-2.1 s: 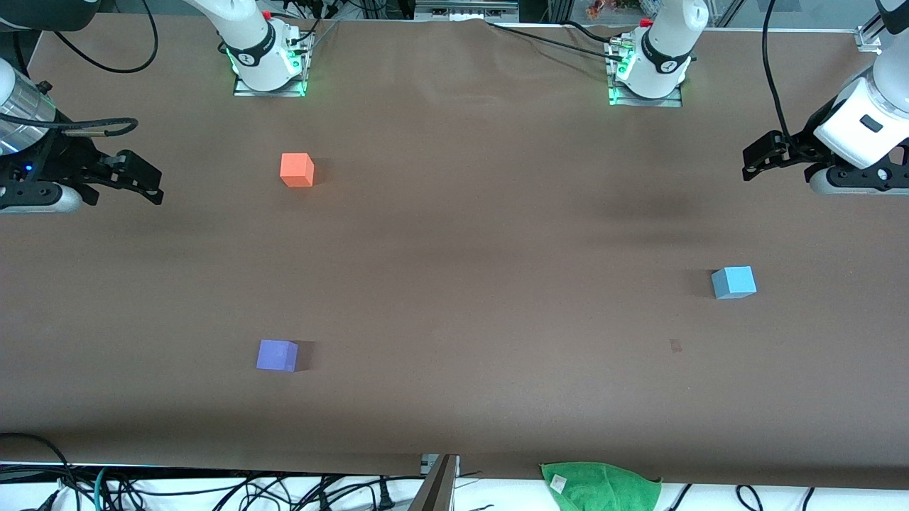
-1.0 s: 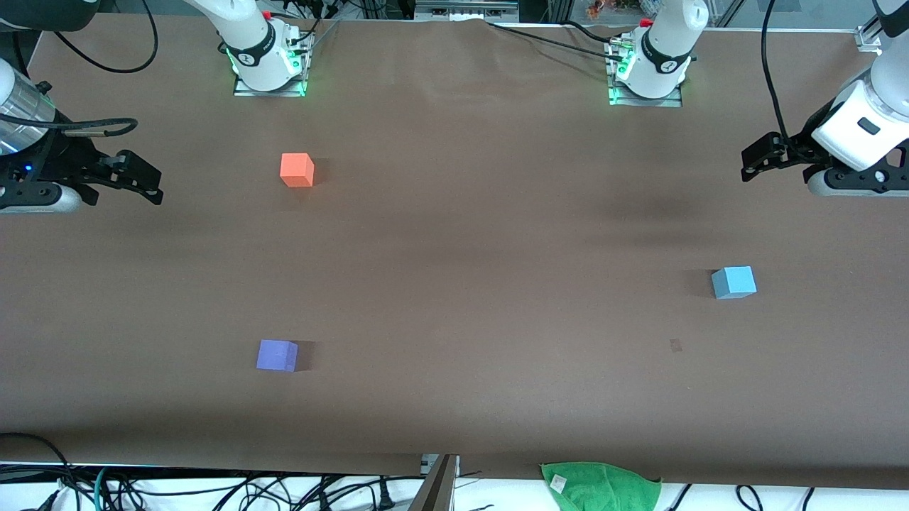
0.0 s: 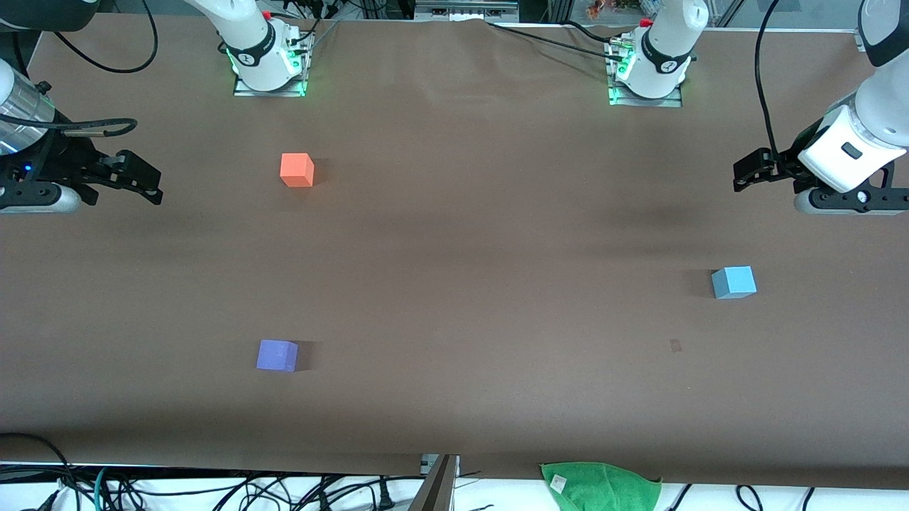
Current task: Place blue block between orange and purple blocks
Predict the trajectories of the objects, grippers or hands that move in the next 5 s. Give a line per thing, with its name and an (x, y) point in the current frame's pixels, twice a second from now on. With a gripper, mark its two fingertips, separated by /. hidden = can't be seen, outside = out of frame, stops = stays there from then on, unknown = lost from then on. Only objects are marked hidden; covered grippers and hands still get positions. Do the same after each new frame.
light blue block: (734, 282) (734, 282) (734, 282) (734, 282) (734, 282) (733, 283) (728, 288) (711, 286) (648, 278) hidden hidden
robot's left gripper: (737, 186)/(792, 187) (739, 188)/(794, 188) (757, 232)/(807, 229) (751, 291)/(793, 290) (732, 292)/(772, 292) (711, 287)/(746, 289) (712, 293)/(736, 295) (697, 288)/(722, 293) (581, 271)/(606, 274) (479, 263)/(503, 265) (467, 264)/(491, 267)

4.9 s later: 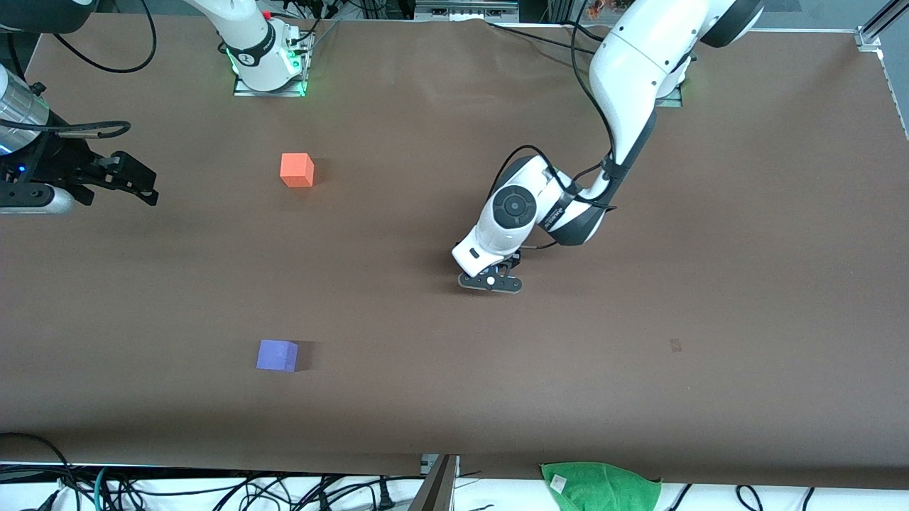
light blue block: hidden hidden hidden (479, 267) (479, 267) (479, 267) (479, 267) (479, 267) (456, 278) (371, 284) (289, 264)
robot's left gripper: (468, 262)/(491, 265) (459, 268)/(495, 272) (480, 270)/(522, 271) (617, 255)/(668, 248) (727, 246)/(785, 248) (756, 227)/(812, 230) (758, 198)/(815, 202) (750, 183)/(806, 184) stops
robot's right gripper: (94, 199)/(153, 200) (107, 207)/(163, 208) (159, 231)/(210, 230) (294, 258)/(338, 261) (424, 255)/(464, 263) (448, 256)/(485, 263) (456, 260)/(493, 265) (459, 260)/(495, 265) (450, 277)/(472, 280) (358, 287)/(382, 288) (273, 260)/(297, 258)

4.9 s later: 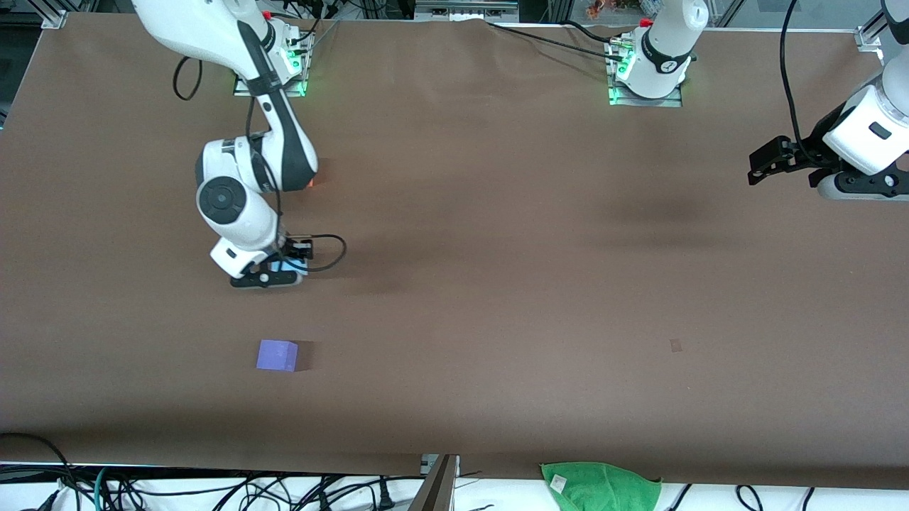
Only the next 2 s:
robot's right gripper: (278, 261)/(302, 260) (278, 255)/(300, 255) (262, 260)/(300, 261) (204, 227)/(249, 227) (157, 181)/(209, 180)

